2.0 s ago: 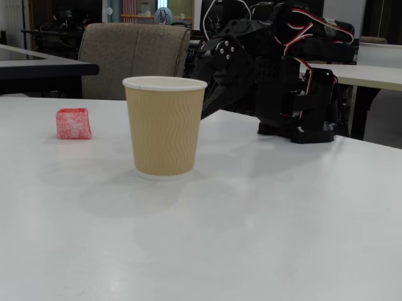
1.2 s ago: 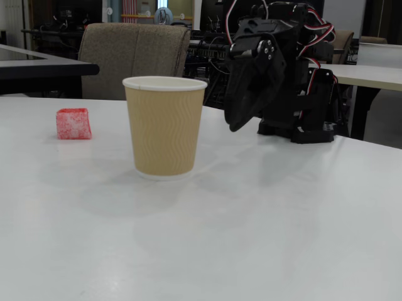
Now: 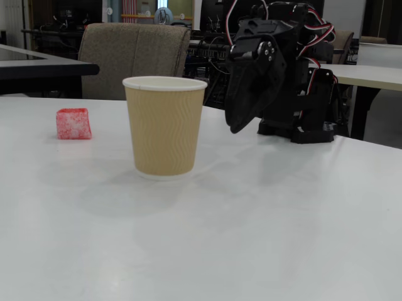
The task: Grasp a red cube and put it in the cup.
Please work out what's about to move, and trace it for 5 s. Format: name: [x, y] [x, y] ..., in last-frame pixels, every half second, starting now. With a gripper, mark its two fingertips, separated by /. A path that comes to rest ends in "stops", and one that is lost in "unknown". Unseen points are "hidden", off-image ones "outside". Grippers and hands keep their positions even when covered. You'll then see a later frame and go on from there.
gripper: [231, 137]/[231, 137] [194, 127]/[194, 127] [163, 107]/[163, 107] [138, 63]/[138, 63] [137, 60]/[137, 60] [136, 91]/[136, 91] [106, 85]/[106, 85] [85, 91]/[85, 92] [64, 93]/[59, 98] [53, 100]/[45, 110] [43, 105]/[38, 115]

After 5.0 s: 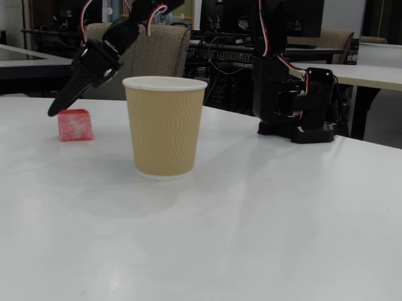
red cube: [75, 125] [80, 128] [80, 128] [80, 128] [79, 126] [77, 124] [69, 113] [50, 88] [32, 63] [65, 46] [96, 34]
gripper: [43, 105]/[38, 115] [53, 115]/[49, 126] [42, 97]/[35, 107] [58, 119]/[53, 130] [58, 126]/[55, 138] [59, 124]/[57, 128] [51, 122]/[50, 126] [20, 83]/[17, 86] [16, 55]/[14, 56] [48, 44]/[49, 44] [77, 41]/[80, 40]

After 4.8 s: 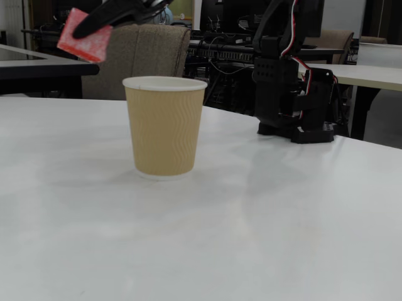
red cube: [85, 35] [113, 33] [131, 29] [149, 25] [167, 19] [164, 21] [164, 20] [167, 17] [168, 16] [170, 19] [172, 21]
gripper: [63, 37]/[66, 36] [92, 34]/[97, 32] [113, 20]/[119, 18] [138, 17]/[146, 15] [148, 18]/[157, 15] [148, 18]/[157, 16] [145, 22]/[152, 20] [149, 13]/[156, 10] [149, 14]/[157, 11] [151, 19]/[158, 16] [153, 19]/[160, 17]

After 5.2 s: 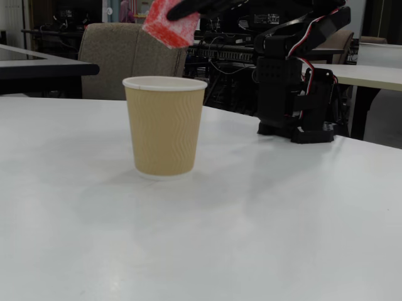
red cube: [172, 21] [175, 61] hidden hidden hidden hidden hidden hidden hidden hidden hidden
gripper: [153, 19]/[161, 17] [153, 21]/[166, 17] [153, 25]/[169, 20] [145, 23]/[157, 16] [136, 28]/[139, 21] [158, 72]/[158, 72] [176, 107]/[176, 107] [186, 122]/[186, 122] [193, 127]/[193, 127] [202, 130]/[202, 130] [212, 133]/[212, 133]

